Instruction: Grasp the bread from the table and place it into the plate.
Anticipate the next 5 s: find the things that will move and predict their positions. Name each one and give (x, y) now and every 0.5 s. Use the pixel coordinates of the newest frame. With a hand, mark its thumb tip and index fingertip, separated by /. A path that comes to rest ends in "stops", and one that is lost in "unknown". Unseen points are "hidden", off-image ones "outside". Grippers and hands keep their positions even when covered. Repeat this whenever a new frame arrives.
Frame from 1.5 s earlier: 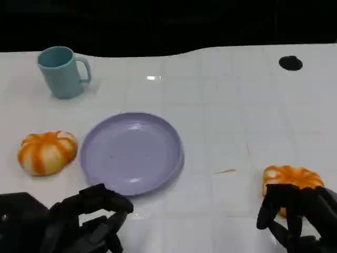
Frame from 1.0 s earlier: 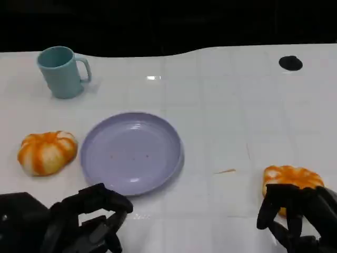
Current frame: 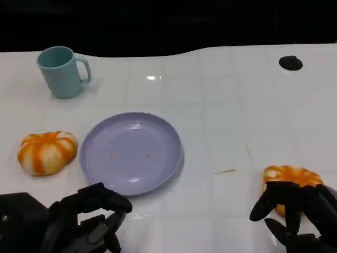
orange striped bread bun: (293, 191) (293, 191) (293, 191) (293, 191) (293, 191) (291, 189) (288, 186) (285, 180) (284, 171) (280, 163) (257, 152)
right robot hand: (266, 220)/(253, 218) (275, 224)/(254, 196) (283, 228)/(255, 173) (289, 228)/(259, 172) (295, 228)/(262, 172) (294, 220)/(262, 170) (286, 207)/(260, 166) (279, 197)/(257, 164) (276, 192)/(259, 164) (270, 186)/(257, 160) (246, 175)/(236, 150)

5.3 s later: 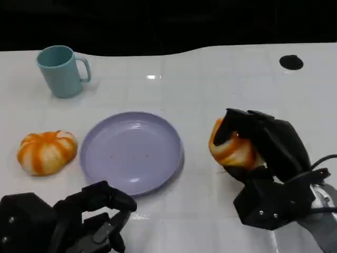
orange striped bread bun: (237, 144) (203, 142) (173, 140) (155, 144) (146, 156) (144, 161) stops
left robot hand: (128, 212)/(134, 208) (131, 214)/(137, 209) (133, 216)/(139, 211) (134, 217)/(141, 212) (134, 217)/(141, 211) (133, 216)/(141, 211) (132, 215)/(140, 210) (131, 214)/(139, 210) (130, 213)/(138, 209) (129, 213)/(137, 208) (128, 211)/(136, 207)
right robot hand: (225, 167)/(216, 143) (193, 165)/(181, 143) (165, 163)/(150, 141) (150, 165)/(130, 140) (143, 172)/(119, 133) (143, 171)/(121, 124) (162, 182)/(138, 133) (196, 191)/(175, 161) (229, 199)/(215, 192) (261, 215)/(250, 213) (277, 222)/(266, 222)

